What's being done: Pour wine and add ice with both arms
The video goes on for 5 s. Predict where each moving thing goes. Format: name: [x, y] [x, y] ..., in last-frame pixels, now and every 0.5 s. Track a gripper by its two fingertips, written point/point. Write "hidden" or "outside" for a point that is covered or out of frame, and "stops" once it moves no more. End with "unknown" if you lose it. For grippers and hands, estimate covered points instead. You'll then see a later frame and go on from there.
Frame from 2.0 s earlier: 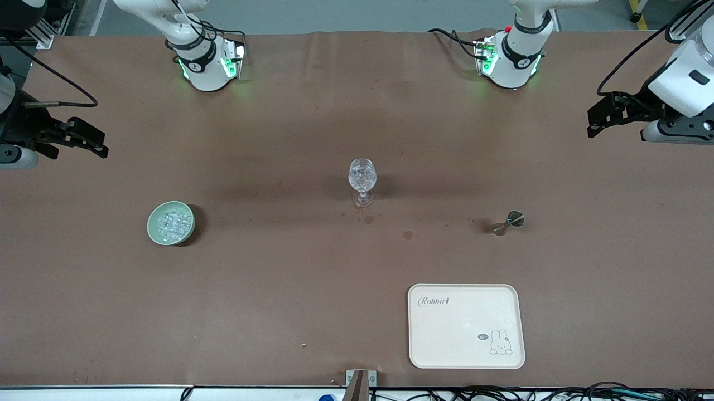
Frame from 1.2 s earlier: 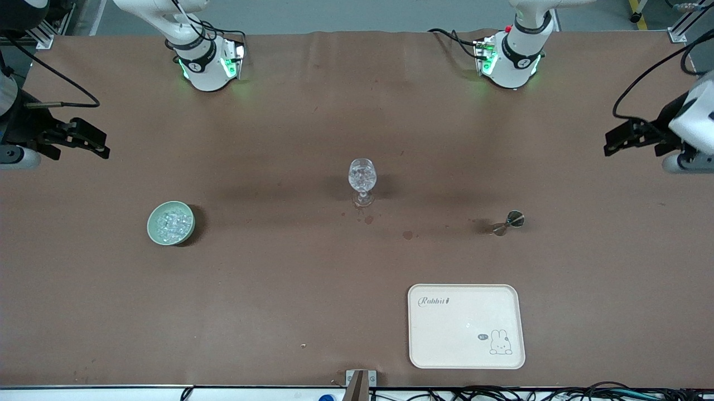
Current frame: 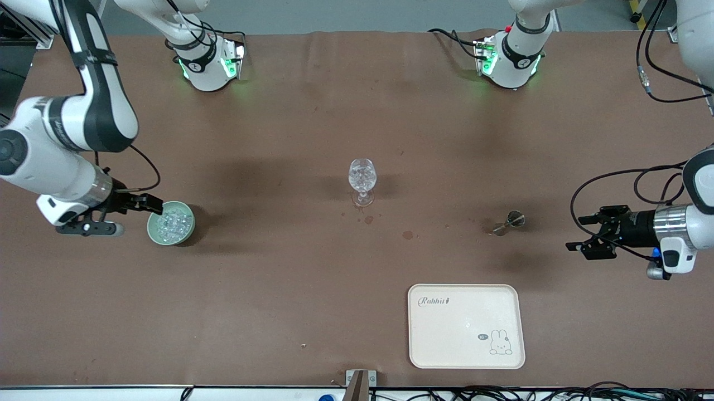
clear ice cube: [178, 221] [178, 221] [178, 221] [178, 221] [178, 221] [178, 221] [163, 217] [122, 204] [79, 175] [56, 145] [58, 144]
robot's left gripper: [568, 246]/[579, 222] [546, 250]/[551, 224] [524, 243]/[526, 219] [515, 237]/[517, 215] [508, 235]/[511, 214] [507, 234]/[509, 215] [505, 233]/[507, 215] [502, 232]/[504, 216] [501, 228]/[502, 217] [501, 224]/[502, 218] [494, 224]/[495, 218]
robot's right gripper: [125, 210]/[158, 211] [149, 219]/[176, 220] [159, 219]/[181, 220] [162, 218]/[182, 219] [165, 219]/[182, 220] [170, 220]/[178, 221] [159, 220]/[166, 221] [123, 208]/[132, 209] [67, 168]/[78, 169] [51, 137]/[63, 138] [53, 140]/[65, 141]

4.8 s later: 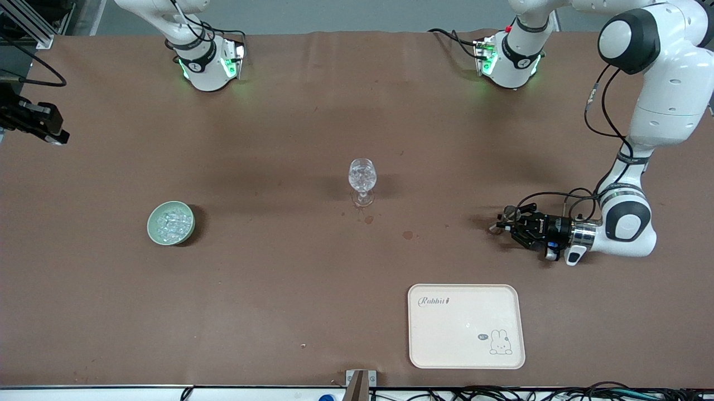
metal jigger: [503, 219] [498, 218] [487, 211] [455, 190] [425, 170] [400, 162] [388, 158] [382, 159] [377, 161] [374, 165] [374, 167]
robot's left gripper: [497, 223]/[498, 217] [492, 225]/[493, 218] [483, 219]/[485, 212] [451, 198]/[453, 191] [422, 179]/[425, 172] [398, 170]/[400, 163] [395, 168]/[396, 160] [392, 169]/[394, 161] [389, 169]/[390, 162] stops

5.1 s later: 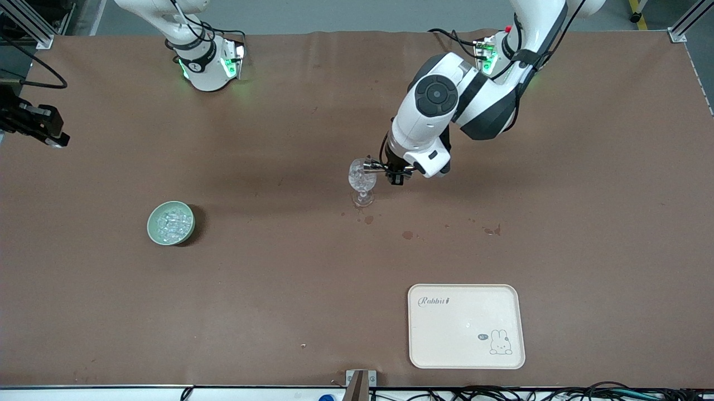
metal jigger: [374, 167] [374, 167] [374, 168] [376, 169] [376, 167] [376, 168] [377, 169] [379, 172] [405, 210] [430, 247] [464, 287]
clear ice cube: [57, 146] [57, 146] [57, 146] [57, 146] [57, 146] [78, 148] [101, 151] [127, 154] [181, 160] [236, 166] hidden
robot's left gripper: [389, 173]/[389, 166] [389, 172]/[390, 165] [390, 174]/[391, 167] [391, 176]/[392, 169] [392, 173]/[393, 166] [396, 173]/[397, 166] [398, 171]/[400, 164] [395, 173]/[397, 166] [411, 195]/[411, 188] [443, 250]/[442, 241] [466, 297]/[463, 289]
robot's right gripper: [54, 141]/[66, 142] [54, 141]/[66, 142] [54, 141]/[66, 142] [54, 141]/[66, 142] [54, 141]/[66, 142] [63, 143]/[75, 144] [117, 150]/[129, 150] [121, 152]/[133, 151] [130, 152]/[142, 151] [216, 160]/[227, 160] [296, 162]/[306, 162]

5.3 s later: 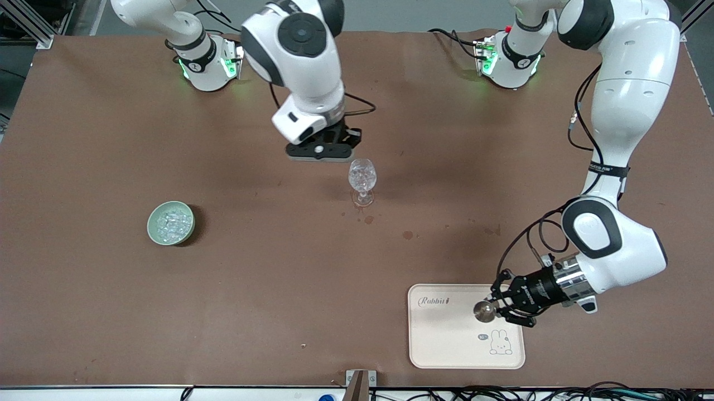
metal jigger: [486, 311] [499, 311] [501, 306] [498, 304] stops
robot's left gripper: [484, 314]/[481, 306] [504, 322]/[500, 314] [497, 314]/[494, 307] [492, 308]/[488, 301] [491, 308]/[487, 301] [491, 310]/[488, 303] [492, 311]/[486, 300] [496, 316]/[485, 294] [508, 315]/[499, 283] [535, 293]/[538, 264] [565, 265]/[583, 241]
robot's right gripper: [330, 155]/[340, 156] [351, 162]/[360, 162] [360, 164]/[369, 164] [357, 169]/[366, 169] [353, 169]/[369, 169] [342, 171]/[374, 171] [267, 194]/[306, 201] [159, 188]/[199, 193] [88, 161]/[132, 164] [18, 122]/[70, 125] [0, 115]/[54, 117]

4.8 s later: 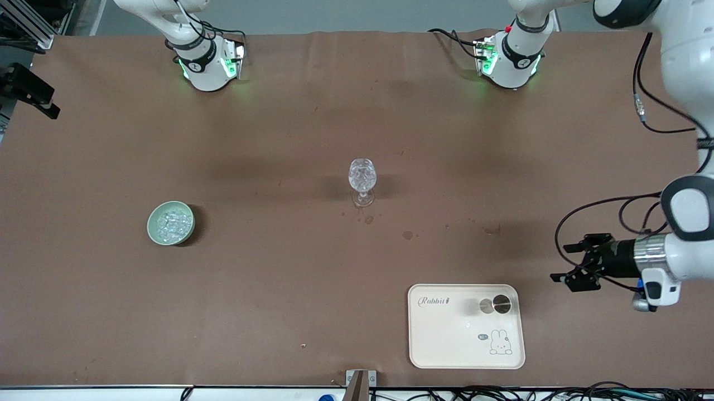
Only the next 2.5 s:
robot's left gripper: [553, 276]/[564, 250] [578, 239]/[609, 221] [603, 194]/[649, 186] [604, 142]/[650, 135] [589, 122]/[636, 119] [591, 123]/[639, 122]
robot's right gripper: [1, 112]/[56, 115] [14, 122]/[66, 122] [34, 137]/[84, 136] stops

